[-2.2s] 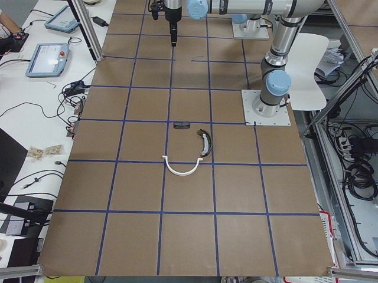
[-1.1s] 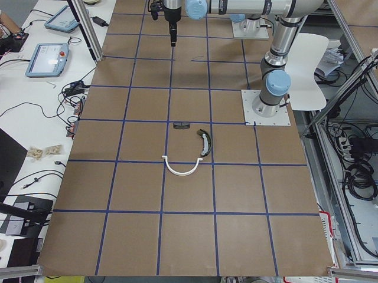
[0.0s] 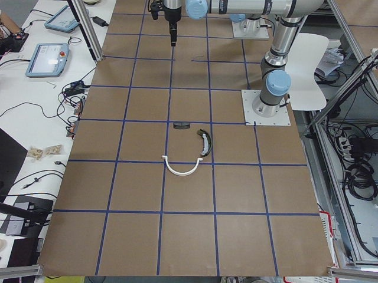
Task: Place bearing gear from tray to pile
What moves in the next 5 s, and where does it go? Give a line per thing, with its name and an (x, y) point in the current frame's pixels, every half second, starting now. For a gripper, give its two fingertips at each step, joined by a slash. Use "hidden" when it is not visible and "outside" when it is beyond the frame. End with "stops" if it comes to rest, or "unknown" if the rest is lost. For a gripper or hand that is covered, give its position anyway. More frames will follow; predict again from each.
robot's right gripper: outside outside outside outside outside (163, 7)/(165, 5) (164, 28)/(166, 27) (173, 48)/(175, 47) (181, 61)/(183, 59) (183, 64)/(185, 62) (178, 62)/(185, 57)

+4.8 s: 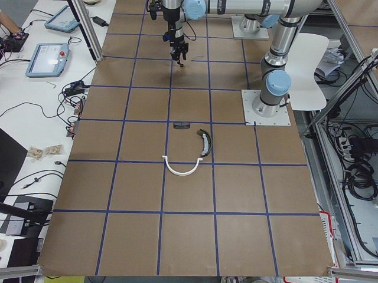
small black bearing gear: (181, 65) (181, 65) (181, 65) (181, 65) (181, 65) (181, 65) (181, 65) (181, 65) (178, 66) (174, 81) (170, 109)
robot's left gripper: (172, 46)/(172, 35) (173, 49)/(172, 37) (175, 53)/(175, 42) (176, 60)/(175, 50) (178, 66)/(177, 57) (180, 69)/(180, 60) (182, 71)/(182, 63) (182, 69)/(182, 66) (179, 65)/(178, 62) (172, 79)/(172, 75) (171, 108)/(171, 104)
robot's right gripper: (181, 64)/(186, 61) (171, 49)/(180, 43) (167, 18)/(174, 12) outside outside outside outside outside outside stops

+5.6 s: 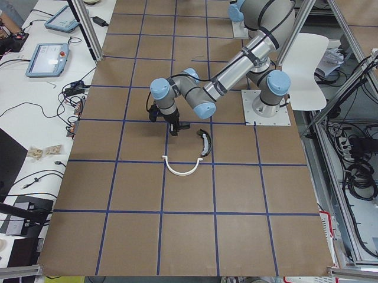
small black bearing gear: (174, 134) (177, 135) (180, 137) stops
small black bearing gear: hidden hidden hidden hidden hidden hidden (182, 53) (183, 56) (185, 60) (187, 65) (187, 66)
robot's left gripper: (178, 134)/(179, 129) (178, 140)/(179, 131) (173, 135)/(175, 121) (161, 99)/(163, 86) (161, 61)/(162, 49) (166, 49)/(166, 37) (167, 48)/(167, 37) (167, 49)/(167, 37) (167, 49)/(167, 37) (167, 52)/(167, 40) (172, 59)/(172, 49)
robot's right gripper: outside outside outside outside (176, 8)/(177, 7) (177, 28)/(179, 26) (180, 49)/(182, 48) (188, 62)/(190, 61) (188, 64)/(190, 62) (176, 54)/(184, 50) (175, 22)/(181, 17)

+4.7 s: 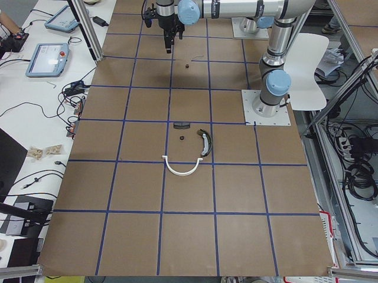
small black bearing gear: (187, 66) (187, 66) (187, 66) hidden hidden hidden hidden (179, 72) (173, 99) (169, 122) (174, 136)
robot's left gripper: (169, 53)/(169, 42) (173, 63)/(173, 52) (182, 68)/(181, 58) (187, 68)/(187, 59) (188, 70)/(188, 61) (187, 71)/(187, 63) (187, 69)/(187, 66) (178, 72)/(178, 69) (167, 98)/(167, 94) (174, 129)/(174, 124) (179, 143)/(180, 139)
robot's right gripper: (174, 45)/(182, 40) (179, 13)/(184, 7) outside outside outside stops

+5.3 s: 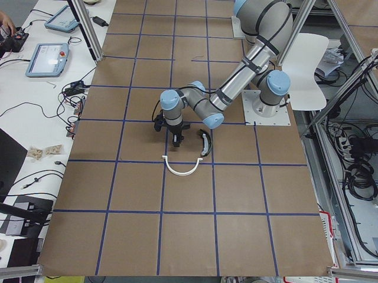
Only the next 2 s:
robot's left gripper: (179, 144)/(180, 139) (176, 145)/(178, 131) (168, 118)/(171, 104) (168, 63)/(169, 51) (179, 45)/(179, 34)

